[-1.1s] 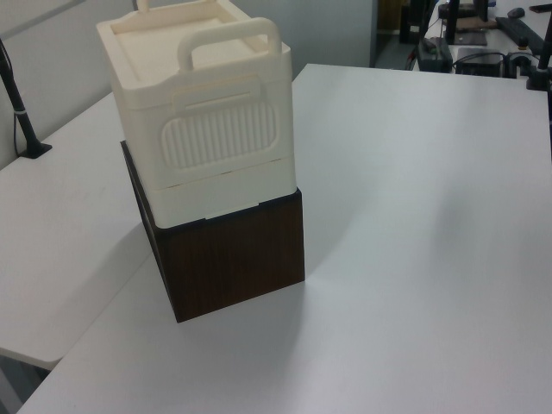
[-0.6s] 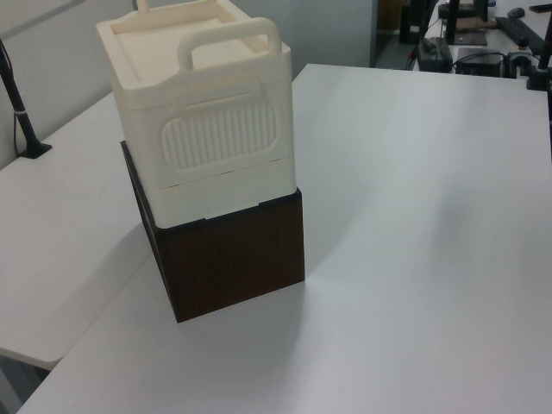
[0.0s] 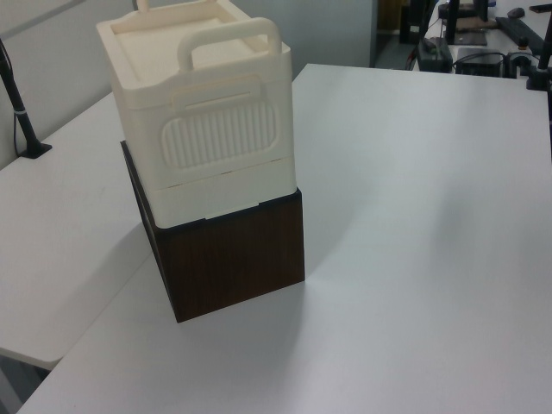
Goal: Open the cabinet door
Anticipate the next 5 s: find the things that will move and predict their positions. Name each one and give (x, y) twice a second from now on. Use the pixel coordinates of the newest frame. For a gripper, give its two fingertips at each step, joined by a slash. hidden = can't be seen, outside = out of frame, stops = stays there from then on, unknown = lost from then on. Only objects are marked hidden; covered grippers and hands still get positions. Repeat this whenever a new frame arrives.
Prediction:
gripper: (424, 31)/(415, 43) (422, 32)/(416, 45) (398, 35)/(404, 49) (375, 37)/(387, 50) (337, 55)/(342, 60) (319, 68)/(323, 73) (303, 83)/(308, 89) (295, 86)/(300, 92) (287, 87)/(291, 94) (286, 94)/(290, 99) (287, 96)/(289, 99)

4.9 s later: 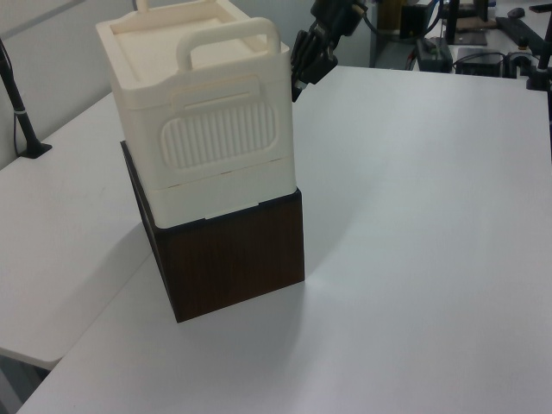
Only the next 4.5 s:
cream plastic cabinet door: hidden hidden (273, 89) (287, 79) (299, 66) (298, 60) (295, 57) stops
gripper: (287, 96)/(289, 99) (288, 96)/(290, 99) (310, 90)/(312, 93) (338, 73)/(340, 76) (363, 52)/(364, 60) (380, 17)/(373, 28) (398, 3)/(388, 13) (422, 2)/(413, 11) (441, 5)/(434, 14) (431, 22)/(421, 35)

